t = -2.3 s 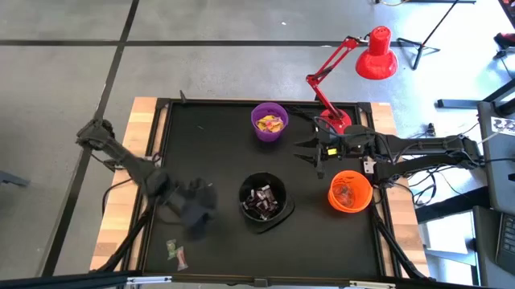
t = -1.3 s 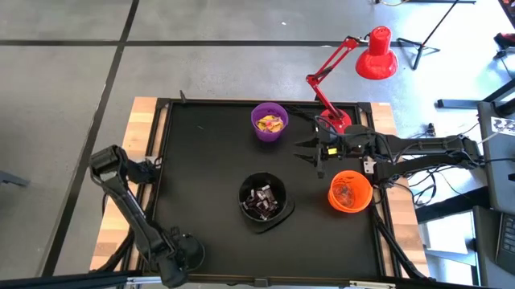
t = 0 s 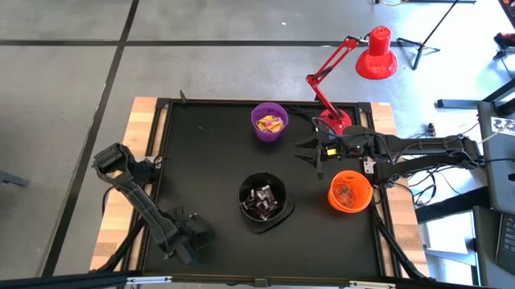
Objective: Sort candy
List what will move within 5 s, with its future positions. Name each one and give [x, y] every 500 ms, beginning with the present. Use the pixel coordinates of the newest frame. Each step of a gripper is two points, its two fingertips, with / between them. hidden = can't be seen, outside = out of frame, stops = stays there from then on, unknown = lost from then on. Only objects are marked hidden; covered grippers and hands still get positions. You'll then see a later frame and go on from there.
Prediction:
pink wrapped candy: hidden hidden hidden hidden [210, 204] [233, 189] [263, 166] [274, 156] stops
left gripper: [177, 257]/[193, 246] [175, 257]/[189, 250] [173, 258]/[185, 253] [177, 255]/[182, 252] [197, 223]/[200, 220] [232, 192]/[233, 189] [264, 169]/[264, 166] [275, 159]/[275, 156] stops
right gripper: [293, 145]/[294, 155] [293, 146]/[293, 155] [293, 146]/[292, 156] [291, 145]/[290, 155] [290, 146]/[290, 156] [292, 151]/[293, 161] [308, 147]/[307, 158] [303, 151]/[300, 162] [287, 154]/[283, 167] [277, 153]/[274, 164] [275, 156]/[273, 163]

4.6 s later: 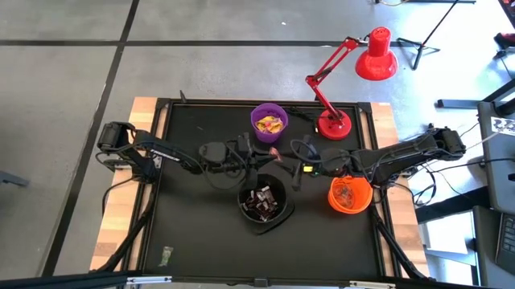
pink wrapped candy: [276, 155] [275, 155] [285, 158] [315, 176] [339, 191] [345, 194] [344, 196] hidden hidden hidden hidden
left gripper: [277, 157]/[276, 154] [276, 160]/[275, 154] [275, 164]/[276, 154] [273, 166]/[275, 155] [273, 167]/[274, 155] [267, 165]/[268, 154] [251, 165]/[251, 154] [203, 207]/[210, 196] [172, 242]/[183, 235] [164, 253]/[176, 249] [163, 257]/[174, 254]
right gripper: [276, 153]/[273, 163] [275, 157]/[273, 162] [285, 161]/[285, 164] [316, 177]/[317, 180] [340, 190]/[341, 193] [345, 188]/[344, 194] [338, 185]/[336, 196] [327, 195]/[325, 198] [312, 189]/[310, 191] [303, 191]/[302, 193] [299, 193]/[299, 196]

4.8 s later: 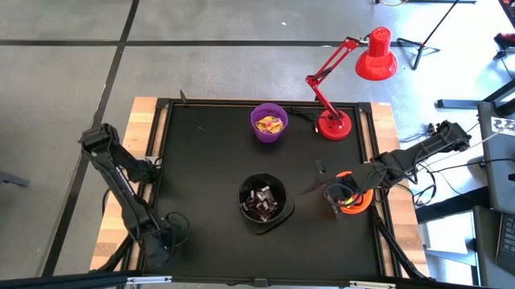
green wrapped candy: hidden hidden hidden hidden hidden [232, 192] [236, 178] [241, 170] [246, 171] [248, 174] [257, 171]
left gripper: [163, 257]/[175, 254] [164, 257]/[173, 254] [166, 256]/[171, 254] [181, 244]/[185, 242] [208, 221]/[210, 218] [235, 194]/[235, 191] [240, 180]/[240, 177] [245, 173]/[245, 170] [250, 174]/[250, 171] [251, 177]/[251, 174] [247, 181]/[248, 174]
right gripper: [299, 193]/[299, 196] [299, 193]/[299, 196] [299, 193]/[299, 195] [298, 192]/[298, 195] [293, 189]/[296, 197] [283, 183]/[289, 198] [264, 171]/[268, 188] [251, 165]/[253, 182] [247, 168]/[249, 181] [249, 175]/[249, 180] [256, 177]/[257, 180]

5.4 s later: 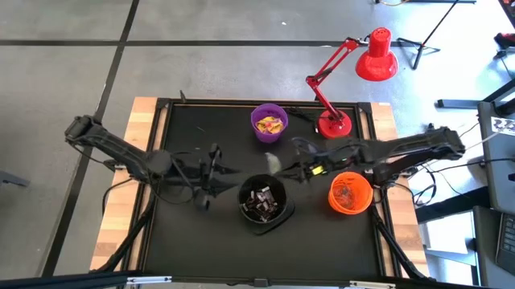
green wrapped candy: [273, 164] [320, 159] [346, 186] [345, 197] [344, 198] hidden [344, 198] stops
left gripper: [238, 185]/[241, 171] [223, 200]/[231, 186] [241, 177]/[241, 165] [243, 163]/[242, 152] [241, 164]/[239, 154] [235, 161]/[233, 155] stops
right gripper: [272, 173]/[273, 176] [318, 168]/[319, 170] [344, 191]/[345, 194] [345, 193]/[344, 201] [342, 190]/[339, 200] [333, 185]/[331, 196] [314, 161]/[311, 171] [308, 144]/[304, 154] [307, 143]/[302, 154] [316, 144]/[315, 155] [342, 145]/[342, 147]

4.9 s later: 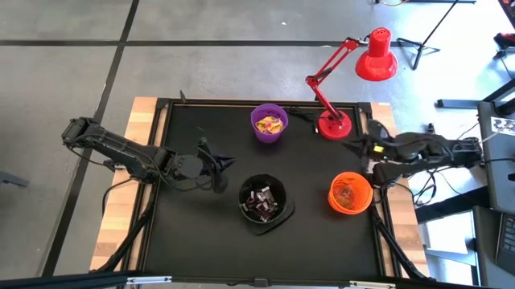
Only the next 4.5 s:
right gripper: [341, 142]/[341, 144] [347, 155]/[348, 157] [346, 156]/[347, 157] [347, 146]/[347, 148] [344, 140]/[344, 142] stops

